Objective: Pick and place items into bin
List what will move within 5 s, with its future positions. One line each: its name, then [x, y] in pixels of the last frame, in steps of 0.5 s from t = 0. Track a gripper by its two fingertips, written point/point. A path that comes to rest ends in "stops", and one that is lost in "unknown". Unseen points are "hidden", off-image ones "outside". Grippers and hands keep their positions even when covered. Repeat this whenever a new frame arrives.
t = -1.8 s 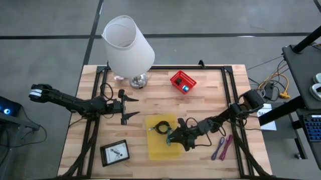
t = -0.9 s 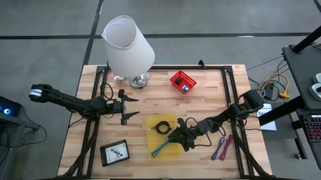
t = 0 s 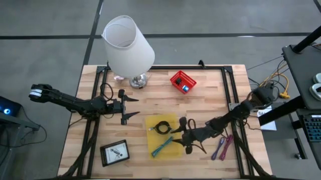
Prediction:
purple bundled cable: [218, 148] [218, 148] hidden hidden [218, 148] [220, 149] [220, 148] [213, 145] [203, 142] [199, 141] [190, 141]
magenta bundled cable: [226, 147] [226, 147] hidden hidden [227, 147] [230, 149] [233, 151] stops
robot's right gripper: [171, 140]/[170, 134] [191, 152]/[188, 144] [207, 160]/[206, 153] [215, 163]/[213, 156] [215, 161]/[213, 154] [215, 159]/[214, 155] [214, 157]/[214, 157] [204, 149]/[204, 149] [195, 141]/[195, 141] [191, 142]/[191, 142] [185, 152]/[185, 152]

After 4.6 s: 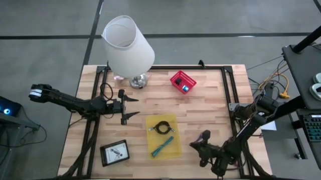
purple bundled cable: [198, 141] [188, 141] [177, 141] [168, 138] [167, 128] [166, 129] [164, 138] stops
robot's right gripper: [190, 144]/[190, 143] [184, 155]/[184, 155] [174, 152]/[174, 152] [166, 139]/[166, 139] [163, 125]/[163, 124] [163, 125]/[163, 124] [162, 127]/[162, 122] [164, 136]/[162, 130] [189, 147]/[187, 142] [207, 153]/[207, 149] [219, 153]/[222, 151]

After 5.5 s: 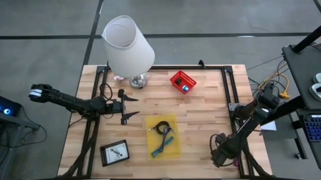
magenta bundled cable: [234, 152] [234, 152] [234, 152] [234, 152] [234, 152] [234, 152] [231, 150] [226, 148] [210, 145] [203, 138] [195, 132]
robot's right gripper: [229, 153]/[231, 152] [230, 151]/[233, 150] [230, 151]/[233, 149] [233, 153]/[235, 152] [235, 156]/[237, 155] [236, 156]/[237, 156] [230, 155]/[230, 155] [226, 152]/[226, 152] [210, 145]/[210, 145] [198, 135]/[198, 135] [192, 118]/[192, 118]

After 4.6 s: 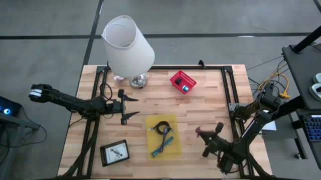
magenta bundled cable: [202, 136] [193, 131] [185, 125] [172, 129] [165, 135] [163, 136] stops
robot's left gripper: [139, 100]/[140, 111] [139, 100]/[140, 111] [139, 100]/[140, 111] [139, 100]/[140, 111] [139, 100]/[140, 111] [139, 100]/[140, 111] [139, 101]/[140, 112] [133, 97]/[135, 106] [132, 100]/[132, 101] [128, 106]/[128, 106] [126, 105]/[126, 105]
robot's right gripper: [197, 131]/[197, 131] [192, 116]/[192, 116] [187, 117]/[187, 117] [168, 132]/[168, 132] [165, 132]/[165, 132] [164, 129]/[164, 123] [171, 123]/[171, 120] [174, 114]/[174, 112] [174, 107]/[174, 105] [173, 110]/[173, 108] [178, 99]/[178, 98]

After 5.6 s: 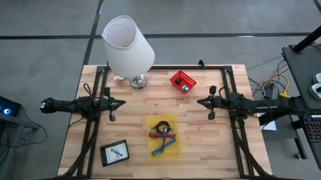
robot's right gripper: [196, 102]/[196, 102] [200, 103]/[200, 103] stops

